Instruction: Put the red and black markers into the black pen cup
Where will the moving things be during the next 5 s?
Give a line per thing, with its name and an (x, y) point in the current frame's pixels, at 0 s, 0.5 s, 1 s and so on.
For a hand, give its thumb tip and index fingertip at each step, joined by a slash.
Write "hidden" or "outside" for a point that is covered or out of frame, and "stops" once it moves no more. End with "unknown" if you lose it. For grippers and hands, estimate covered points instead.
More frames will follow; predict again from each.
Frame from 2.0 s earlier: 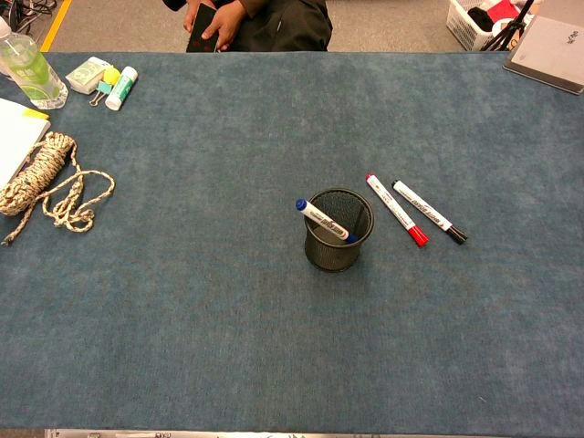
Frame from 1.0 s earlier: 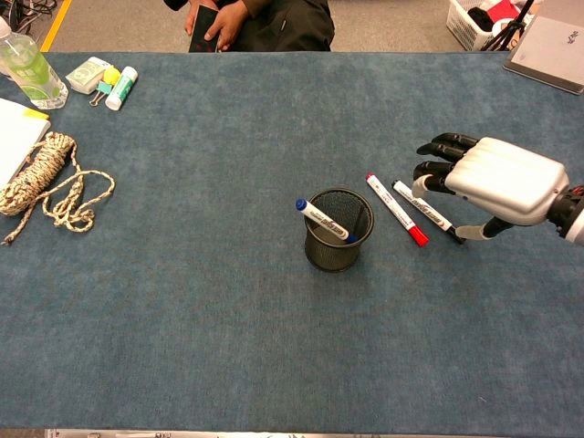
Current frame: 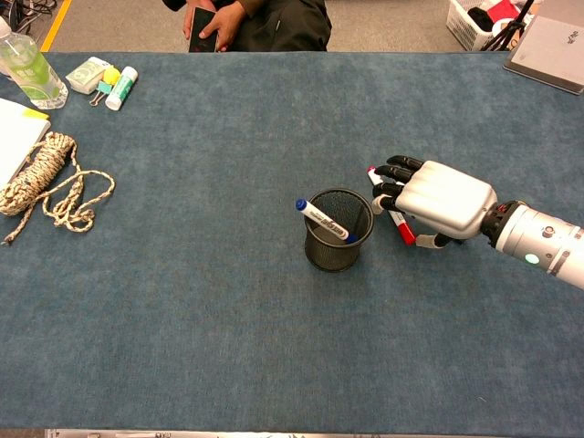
red-capped marker: (391, 205) (379, 203) (390, 203) (398, 199) (373, 161) (343, 156) (345, 199) (341, 235) stops
black-capped marker: (430, 212) (435, 210) (436, 209) hidden (464, 199) stops
five-fingered robot hand: (417, 241)/(377, 212) (392, 223)/(377, 206) (395, 221)/(381, 214) (396, 212)/(386, 206) (377, 169)/(367, 161) (350, 157)/(333, 147) (355, 196)/(335, 168) (393, 208)/(350, 116) (483, 196)/(423, 138) (504, 217)/(442, 171) (489, 222)/(428, 176)
human hand on the left: (214, 10)/(187, 37) (213, 12)/(185, 39) (209, 12)/(182, 37) (198, 7)/(185, 24) (187, 7)/(180, 23) (184, 8)/(178, 24) (186, 9)/(179, 28) (190, 9)/(184, 28) (191, 9)/(184, 28) (190, 8)/(183, 27) (189, 4)/(183, 18)
human hand on the right: (201, 36)/(218, 49) (199, 38)/(215, 50) (199, 38)/(213, 50) (201, 29)/(213, 45) (219, 18)/(224, 41) (223, 19)/(226, 37) (220, 24)/(223, 33) (223, 29)/(222, 39) (223, 28)/(224, 40) (226, 23)/(232, 43) (227, 26)/(226, 38)

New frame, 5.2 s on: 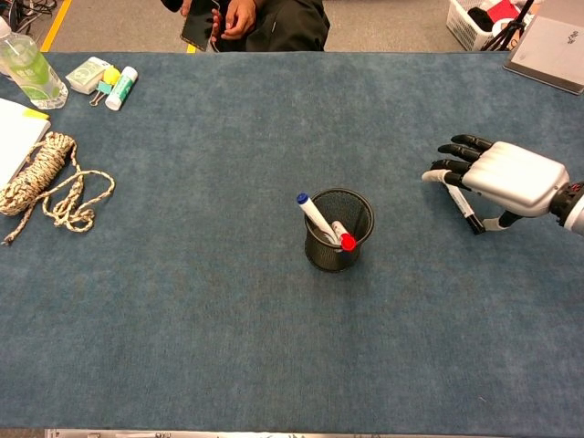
black-capped marker: (459, 199) (436, 191) (417, 185) (416, 185) (418, 186) (416, 186) (414, 185) (402, 174) (369, 154) (342, 174) (336, 219)
five-fingered robot hand: (483, 224)/(422, 178) (446, 216)/(392, 164) (412, 210)/(361, 159) (411, 205)/(388, 183) (416, 201)/(407, 195) (415, 205)/(405, 196) (409, 203)/(402, 194) (394, 187)/(389, 177) (366, 167)/(363, 151) (343, 187)/(340, 169) (334, 222)/(310, 155)
human hand on the left: (189, 3)/(183, 15) (193, 5)/(183, 24) (208, 4)/(188, 25) stops
human hand on the right: (227, 26)/(224, 36) (213, 5)/(217, 40) (213, 8)/(220, 42) (213, 11)/(219, 42) (216, 14)/(218, 42) stops

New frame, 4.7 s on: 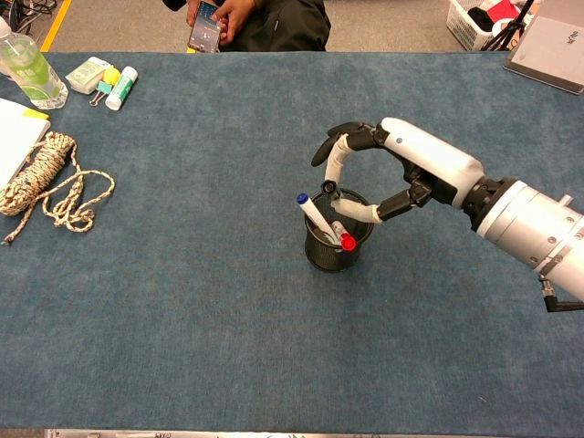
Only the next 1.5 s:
black-capped marker: (332, 192) (338, 228) stops
five-fingered robot hand: (333, 203)/(329, 186) (355, 215)/(323, 136) (435, 162)/(403, 98) outside
human hand on the left: (213, 4)/(190, 25) (210, 4)/(189, 25) (199, 4)/(187, 25) (209, 3)/(188, 26)
human hand on the right: (214, 18)/(223, 43) (214, 15)/(222, 42) (210, 5)/(220, 41) (212, 12)/(220, 43)

